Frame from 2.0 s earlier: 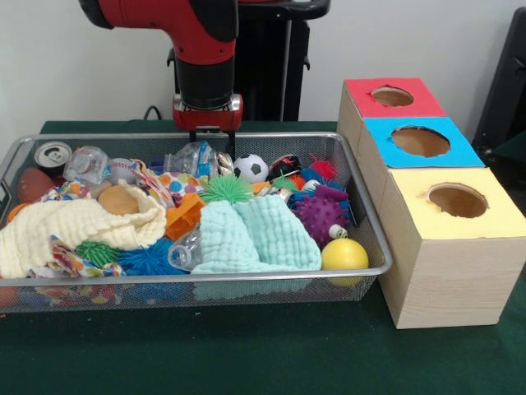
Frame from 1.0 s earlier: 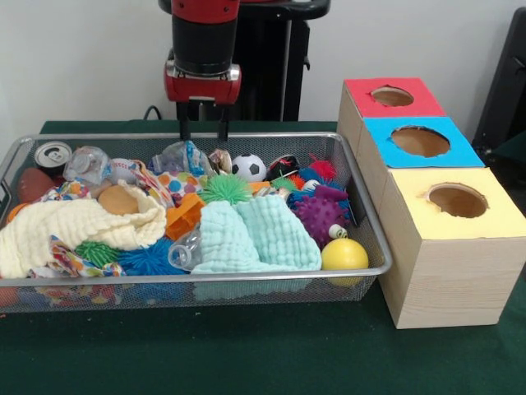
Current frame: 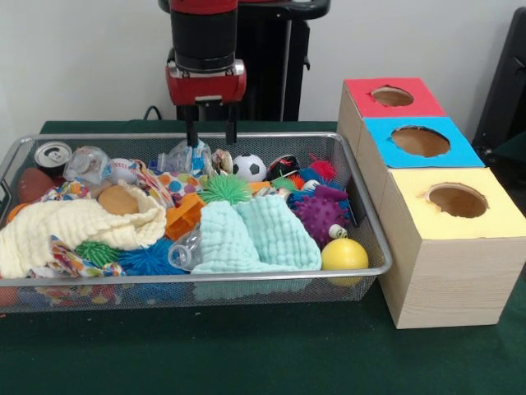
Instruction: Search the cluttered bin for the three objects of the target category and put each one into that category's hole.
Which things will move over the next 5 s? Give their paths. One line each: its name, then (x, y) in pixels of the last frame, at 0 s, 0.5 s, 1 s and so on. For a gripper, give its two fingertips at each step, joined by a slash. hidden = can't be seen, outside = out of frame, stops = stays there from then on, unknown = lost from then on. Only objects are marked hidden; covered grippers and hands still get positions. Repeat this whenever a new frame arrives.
gripper: (222, 143)/(193, 145) (252, 155)/(225, 161) (274, 149)/(249, 159) (272, 147)/(249, 160) (265, 164)/(242, 178) (254, 170)/(230, 183) (231, 162)/(206, 174) (199, 153)/(173, 162) (198, 163)/(172, 169) (203, 145)/(178, 149) (190, 121)/(165, 123)

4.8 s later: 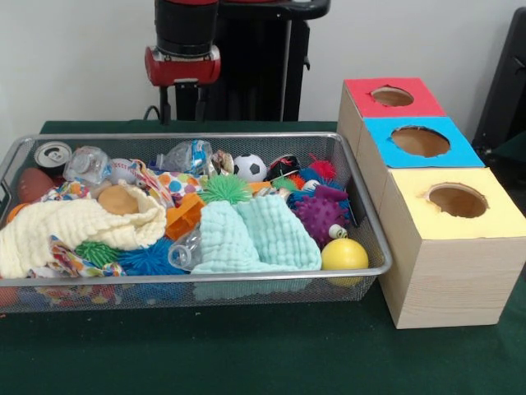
gripper: (194, 123)/(168, 125) (185, 118)/(159, 119) (201, 119)/(177, 122) (226, 116)/(204, 119) (241, 126)/(219, 129) (244, 128)/(222, 132) (239, 126)/(216, 129) (235, 120)/(212, 123) (230, 124)/(206, 126) (224, 132)/(200, 133) (224, 132)/(199, 134)

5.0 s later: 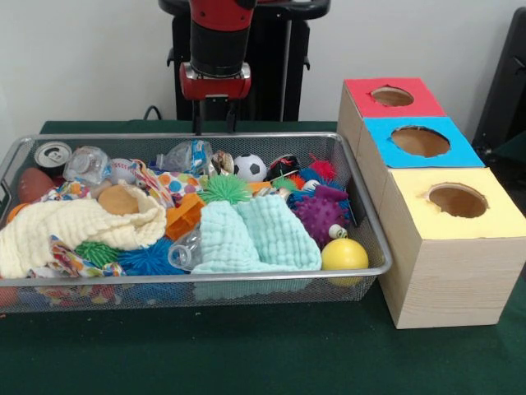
gripper: (224, 132)/(199, 134) (224, 132)/(199, 134) (223, 132)/(199, 133) (224, 131)/(199, 132) (227, 121)/(203, 123) (222, 112)/(196, 112) (217, 120)/(192, 121) (218, 127)/(194, 128) (223, 128)/(199, 130) (234, 133)/(210, 135) (238, 132)/(214, 134)

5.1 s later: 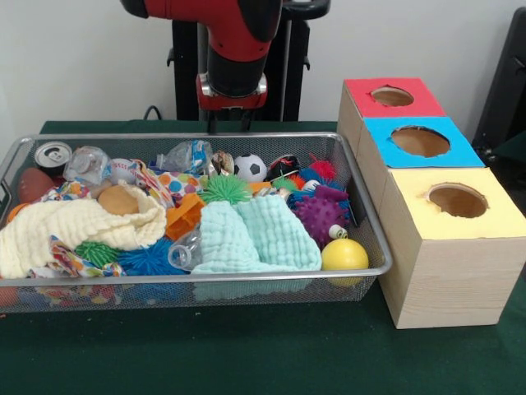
crushed clear plastic bottle with blue label: (187, 160) (187, 160) (187, 160) (187, 160) (187, 160) (187, 160) (186, 159) (183, 158) (175, 156) (177, 159) (178, 153)
gripper: (237, 132)/(214, 134) (238, 130)/(214, 132) (235, 138)/(209, 139) (229, 143)/(203, 143) (221, 152)/(195, 153) (219, 159)/(192, 160) (212, 165)/(186, 167) (203, 162)/(177, 164) (192, 161)/(166, 161) (188, 170)/(188, 170) (190, 168)/(190, 168)

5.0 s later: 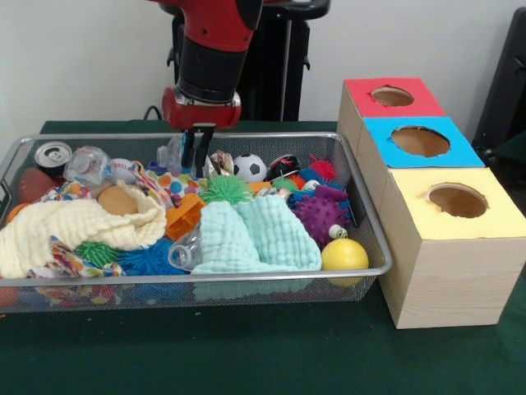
crushed clear plastic bottle with blue label: (178, 156) (178, 119) (180, 87) (202, 80) (246, 72) (276, 63) (296, 58) (324, 53) (352, 50) (367, 52) (370, 60)
gripper: (190, 167)/(190, 167) (189, 128)/(189, 128) (188, 90)/(188, 90) (216, 87)/(216, 87) (259, 81)/(259, 81) (291, 71)/(291, 71) (310, 67)/(310, 67) (340, 62)/(340, 62) (370, 57)/(370, 57) (379, 62)/(379, 62) (380, 75)/(380, 75)

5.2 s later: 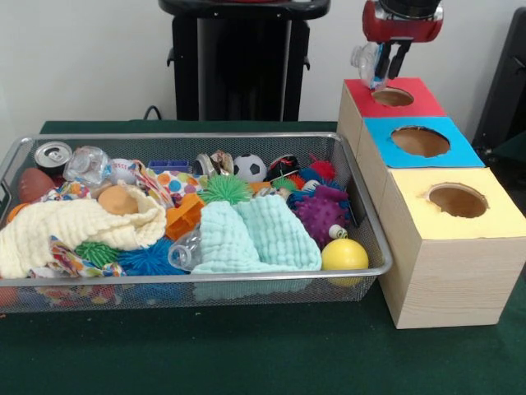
crushed clear plastic bottle with blue label: (371, 64) (391, 70) (410, 68) (421, 71) (419, 89) (420, 104) (430, 123) (425, 130) (419, 133) (416, 136) hidden
gripper: (382, 78)/(382, 78) (401, 84)/(401, 84) (427, 81)/(427, 81) (440, 84)/(440, 84) (428, 107)/(428, 107) (433, 124)/(433, 124) (449, 144)/(449, 144) (442, 153)/(442, 153) (428, 158)/(428, 158) (426, 159)/(419, 160) (423, 161)/(396, 166)

